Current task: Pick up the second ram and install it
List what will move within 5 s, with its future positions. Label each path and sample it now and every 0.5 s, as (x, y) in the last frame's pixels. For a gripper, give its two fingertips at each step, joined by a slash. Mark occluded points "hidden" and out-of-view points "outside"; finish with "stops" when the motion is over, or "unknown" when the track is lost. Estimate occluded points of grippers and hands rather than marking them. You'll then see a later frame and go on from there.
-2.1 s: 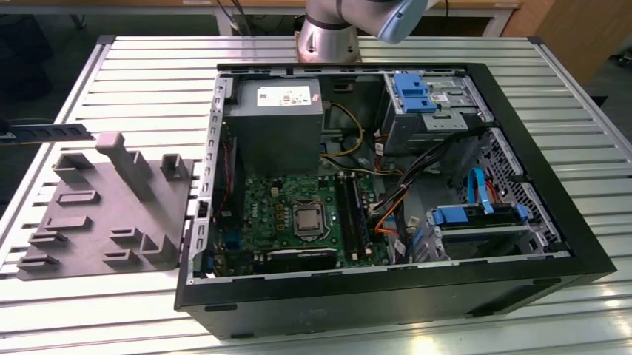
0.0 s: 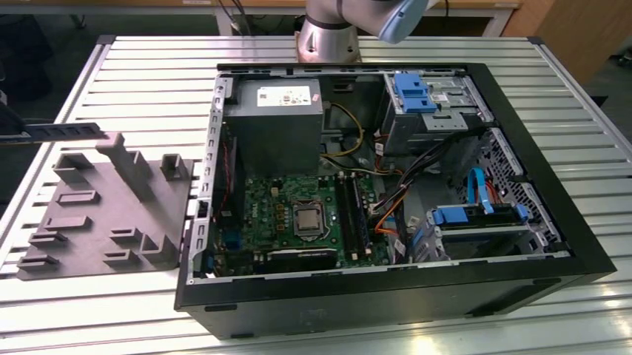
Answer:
RAM stick: (30, 133) (34, 133) (39, 133) (43, 132) (48, 132) (52, 132) (55, 132) (58, 132) (62, 131) (66, 131) (69, 131)
gripper: (9, 127)/(8, 128) (13, 127)/(13, 128) (19, 126)/(18, 127) (23, 126)/(23, 127) (28, 126)/(27, 127) (31, 126)/(31, 127) (35, 125)/(34, 127) (38, 125)/(37, 126) (41, 125)/(41, 126) (45, 125)/(44, 126) (49, 125)/(48, 126)

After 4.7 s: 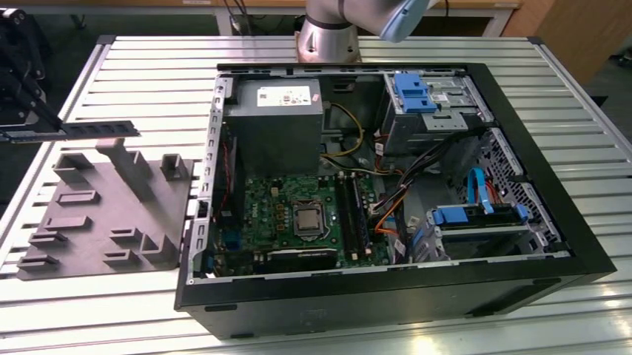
RAM stick: (67, 131) (71, 131) (74, 131) (78, 130) (81, 130) (85, 130) (89, 130) (94, 129) (98, 128) (103, 128) (108, 128)
gripper: (46, 125)/(46, 126) (50, 125)/(50, 126) (54, 125)/(53, 126) (57, 124)/(57, 125) (61, 124)/(61, 125) (65, 124)/(65, 125) (68, 124)/(68, 125) (73, 123)/(72, 124) (77, 123)/(77, 124) (81, 123)/(81, 124) (86, 122)/(86, 123)

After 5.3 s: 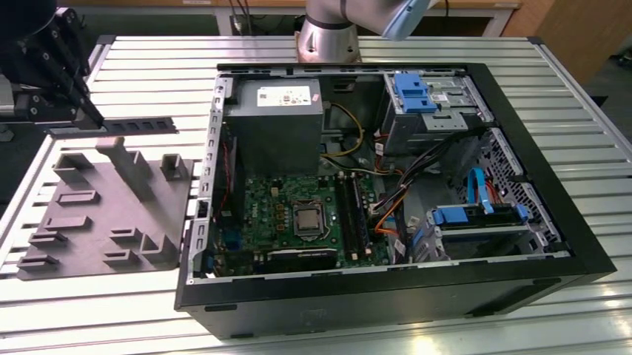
RAM stick: (111, 127) (116, 127) (121, 126) (126, 126) (132, 126) (137, 125) (143, 125) (148, 124) (154, 124) (160, 123) (167, 122)
gripper: (89, 122)/(89, 123) (95, 121)/(95, 122) (101, 121)/(101, 122) (107, 120)/(106, 121) (112, 120)/(112, 121) (118, 119)/(118, 120) (124, 119)/(123, 120) (129, 118)/(129, 119) (135, 117)/(135, 118) (141, 117)/(141, 118) (148, 116)/(148, 117)

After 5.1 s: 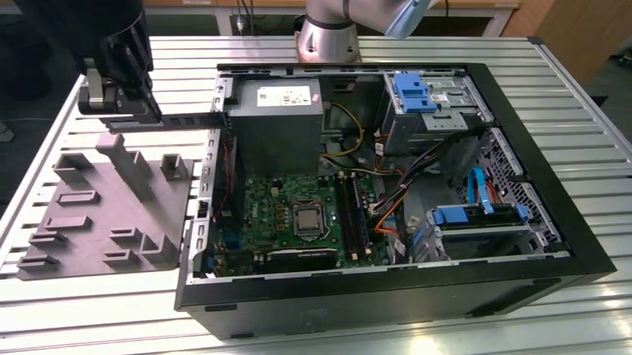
RAM stick: (168, 122) (175, 122) (182, 122) (189, 121) (197, 121) (205, 121) (213, 121) (220, 121) (227, 121) (235, 121) (243, 121)
gripper: (149, 116)/(149, 117) (157, 115)/(157, 116) (164, 115)/(164, 116) (172, 115)/(172, 116) (181, 115)/(181, 116) (189, 115)/(189, 116) (197, 115)/(197, 116) (204, 115)/(204, 116) (212, 115)/(212, 116) (220, 115)/(220, 116) (228, 115)/(228, 116)

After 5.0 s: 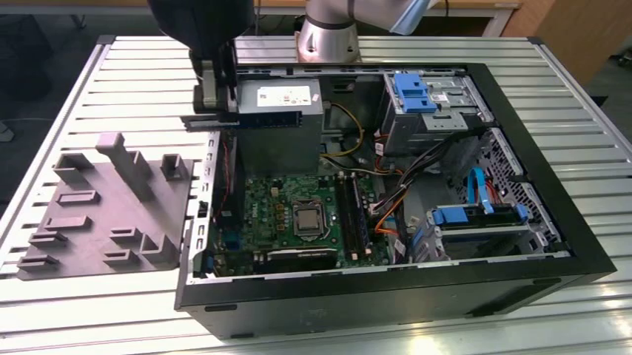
RAM stick: (243, 121) (250, 122) (257, 123) (264, 124) (270, 124) (275, 126) (282, 127) (289, 128) (293, 129) stops
gripper: (228, 115)/(228, 116) (236, 116)/(236, 117) (245, 117)/(245, 118) (253, 117)/(253, 118) (256, 119)/(256, 120) (262, 120)/(262, 121) (270, 121)/(270, 122) (277, 122)/(277, 123) (281, 122)/(281, 123) stops

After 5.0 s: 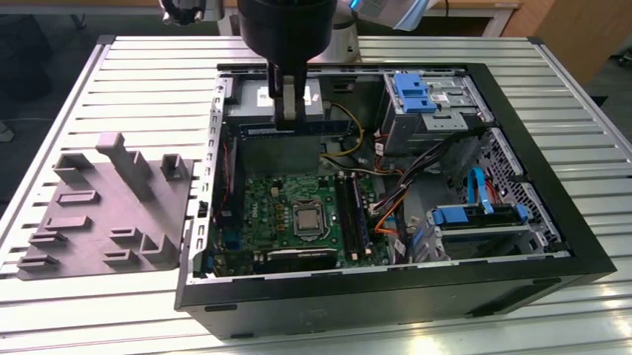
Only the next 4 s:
RAM stick: (296, 130) (299, 132) (302, 134) (304, 136) (307, 138) (309, 140) (311, 143) stops
gripper: (285, 123)/(285, 124) (288, 125)/(288, 126) (291, 127)/(292, 128) (294, 130)/(294, 131) (297, 132)/(297, 133) (299, 135)/(299, 136) (302, 137)/(302, 138) (304, 140)/(304, 141) (306, 143)/(306, 144)

